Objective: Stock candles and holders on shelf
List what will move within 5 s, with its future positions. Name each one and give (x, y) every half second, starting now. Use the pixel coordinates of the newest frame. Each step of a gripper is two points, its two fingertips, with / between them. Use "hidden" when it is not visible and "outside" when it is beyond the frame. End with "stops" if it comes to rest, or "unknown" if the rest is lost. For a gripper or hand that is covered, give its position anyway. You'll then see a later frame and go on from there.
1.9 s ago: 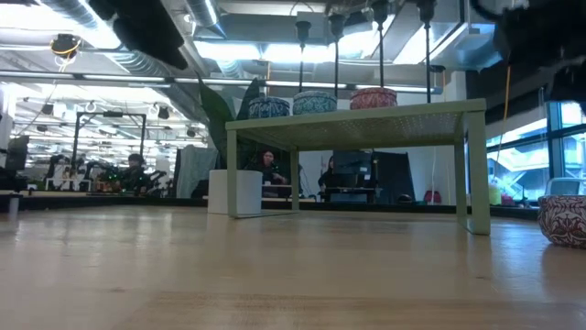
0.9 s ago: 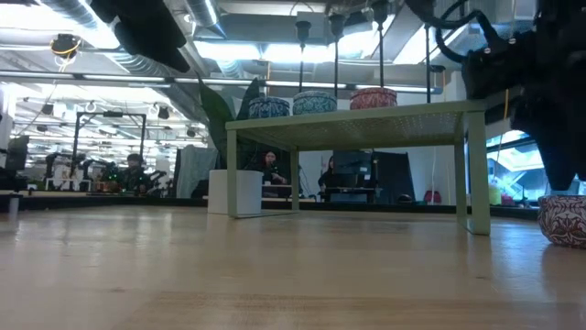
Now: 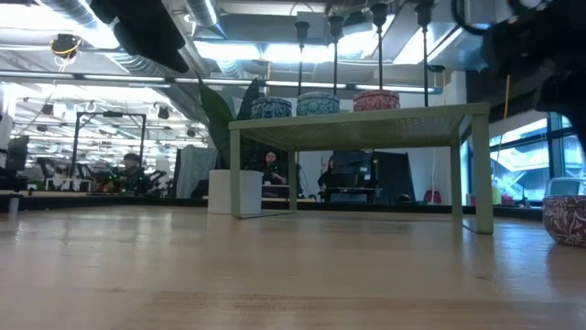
maroon patterned candle tin: (579, 221) (579, 221) (576, 218) (571, 218) (566, 219) (561, 219) (553, 219) (547, 190) (543, 116) (538, 42) (459, 57)
robot's left gripper: (186, 70)/(181, 47) (186, 70)/(181, 47) (186, 70)/(180, 47) (185, 71)/(178, 46) (183, 71)/(175, 45) (182, 71)/(171, 43) (181, 71)/(169, 43) stops
robot's right gripper: outside outside/(583, 160) outside/(575, 198) (579, 202)/(561, 194) outside/(569, 198) (584, 206)/(566, 197) (547, 203)/(540, 195) (545, 217)/(539, 212) (584, 201)/(568, 223) outside/(498, 79) (457, 51)/(454, 56)

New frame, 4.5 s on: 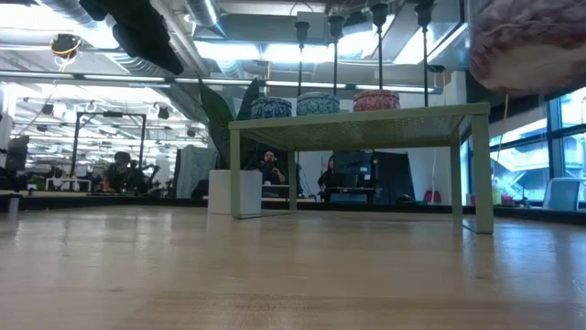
maroon patterned candle tin: (538, 42) (459, 57) (445, 85) (439, 86) (435, 88) (436, 91) (436, 93) stops
robot's right gripper: outside/(498, 79) (457, 51)/(454, 56) (438, 83)/(440, 81) (431, 84)/(434, 85) (426, 85)/(430, 88) (432, 91)/(434, 96) (429, 92)/(430, 95) (431, 92)/(432, 96) (433, 93)/(435, 96) (427, 83)/(431, 86) outside

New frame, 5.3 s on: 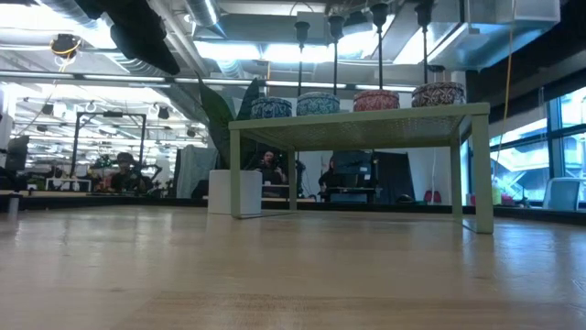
robot's left gripper: (177, 71)/(160, 39) (177, 71)/(160, 39) (176, 70)/(155, 36) outside (149, 3)/outside (145, 34)/(143, 18) (142, 12)/outside (148, 29)/(124, 4) (150, 29)/(120, 7) (155, 62)/(127, 38) (154, 79)/(126, 53)
robot's right gripper: outside outside outside outside outside/(503, 16) outside/(494, 10) outside/(500, 17) outside/(499, 31) (573, 17)/(494, 51) (565, 26)/(490, 60) (581, 24)/(497, 57)

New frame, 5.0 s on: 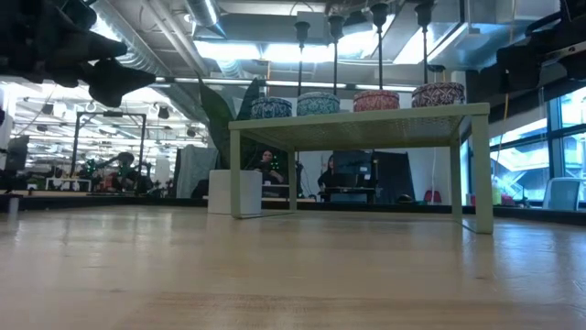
robot's left gripper: (154, 79)/(126, 53) (157, 78)/(136, 54) (155, 75)/(133, 53) (146, 66)/(141, 62) (143, 70)/(143, 70) (135, 29)/(135, 29) (134, 32)/(134, 32) (134, 35)/(134, 35) (137, 52)/(136, 52) (133, 69)/(133, 69) (133, 70)/(133, 69)
robot's right gripper: (581, 24)/(497, 57) (491, 44)/(461, 66) (494, 32)/(463, 60) (484, 54)/(477, 59) (480, 58)/(476, 61) (502, 52)/(497, 55) (507, 62)/(501, 64) (510, 55)/(503, 58) stops

